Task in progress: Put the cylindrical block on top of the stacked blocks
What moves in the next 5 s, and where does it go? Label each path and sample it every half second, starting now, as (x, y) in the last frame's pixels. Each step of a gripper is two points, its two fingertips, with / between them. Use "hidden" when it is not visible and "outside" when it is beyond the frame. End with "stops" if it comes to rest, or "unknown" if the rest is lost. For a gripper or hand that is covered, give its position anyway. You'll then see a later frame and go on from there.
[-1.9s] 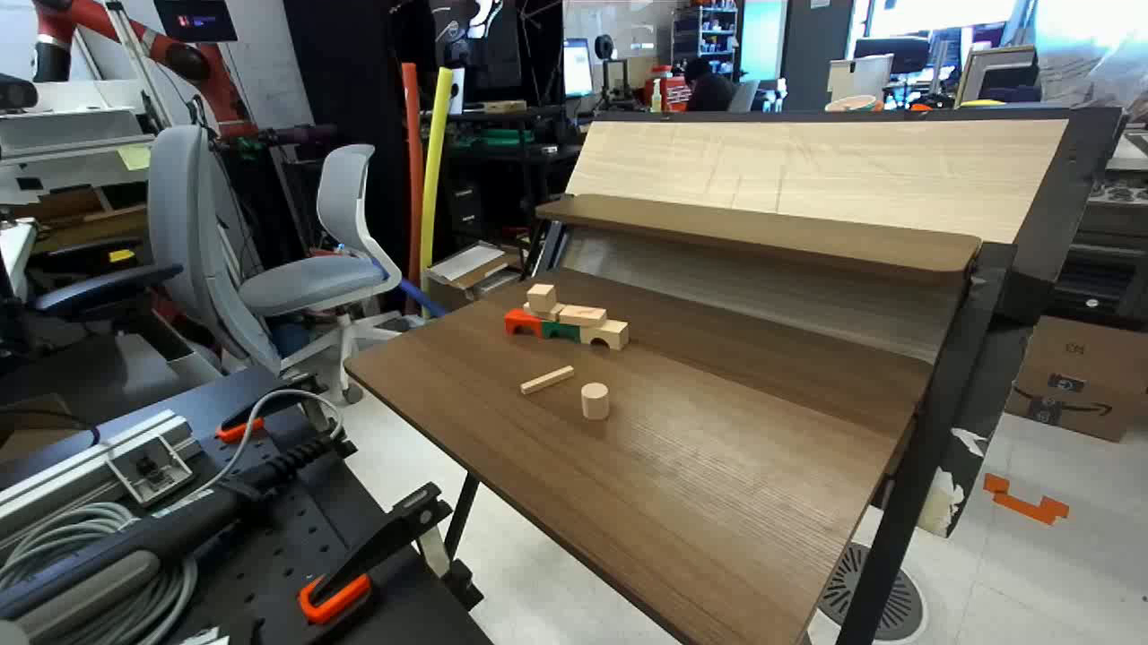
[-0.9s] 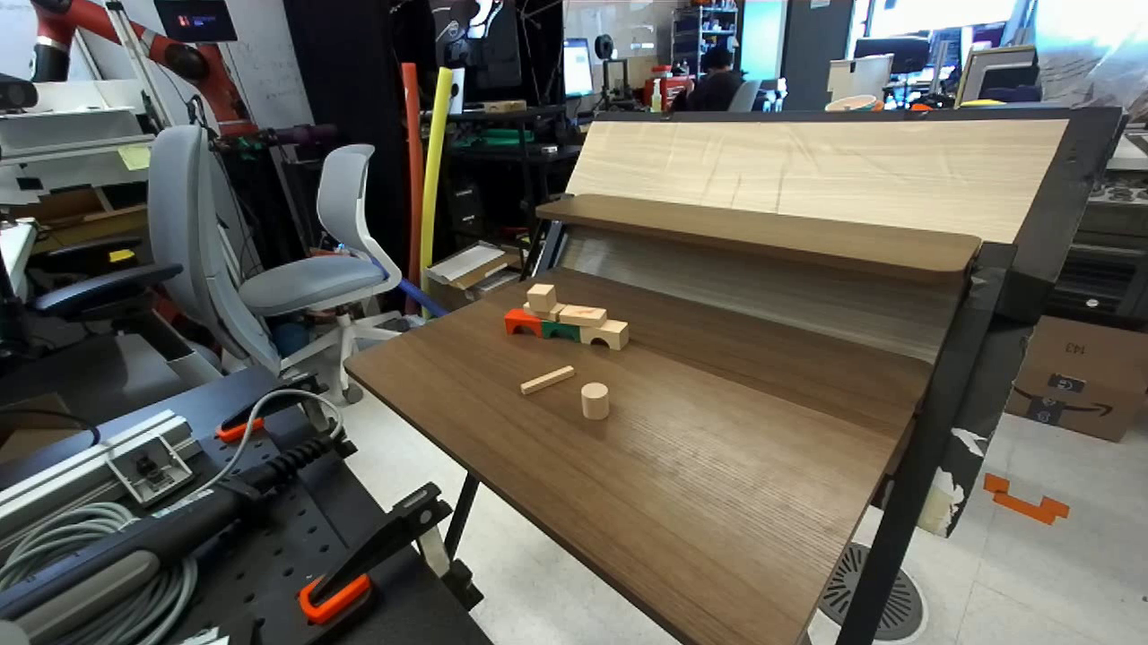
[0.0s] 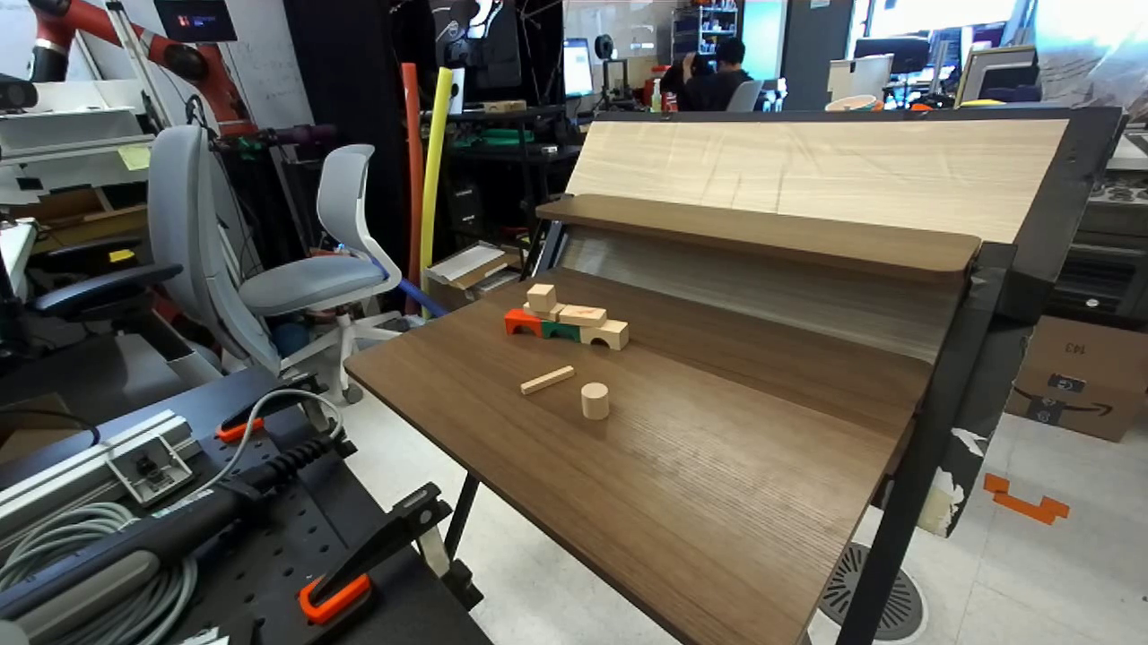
wooden cylindrical block: (596, 401) (596, 401) (596, 401) (596, 401) (596, 401) (596, 401) (596, 400) (597, 398) (597, 396) (591, 375) (581, 339)
gripper: outside (465, 26)/(406, 32) (574, 296)/(549, 254) (595, 347)/(596, 302) (583, 372)/(601, 329) (582, 399)/(608, 356) (575, 406)/(603, 363) (576, 413)/(603, 370) (587, 407)/(601, 385) (584, 397)/(593, 382) (572, 349)/(581, 336)

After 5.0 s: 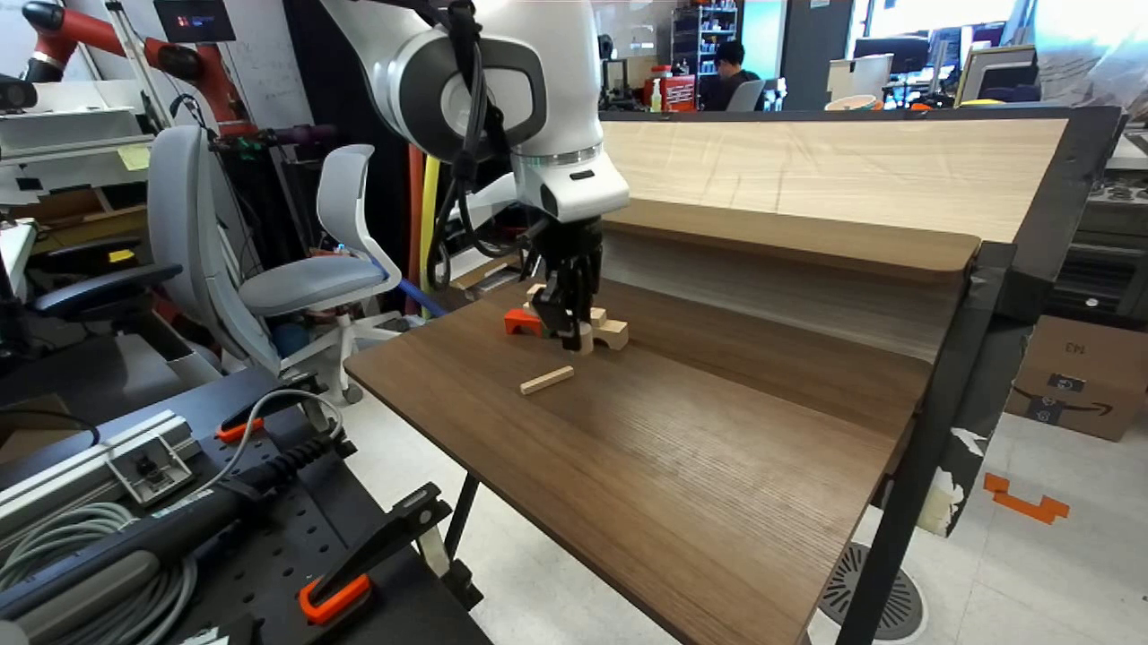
wooden cylindrical block: (581, 339) (568, 293) (556, 279) (546, 277) stops
gripper: (572, 349)/(581, 336) (560, 300)/(569, 287) (548, 289)/(556, 276) (538, 285)/(545, 273) (531, 283)/(538, 271) (528, 282)/(535, 270) (528, 281)/(535, 270) (537, 278)/(542, 265) stops

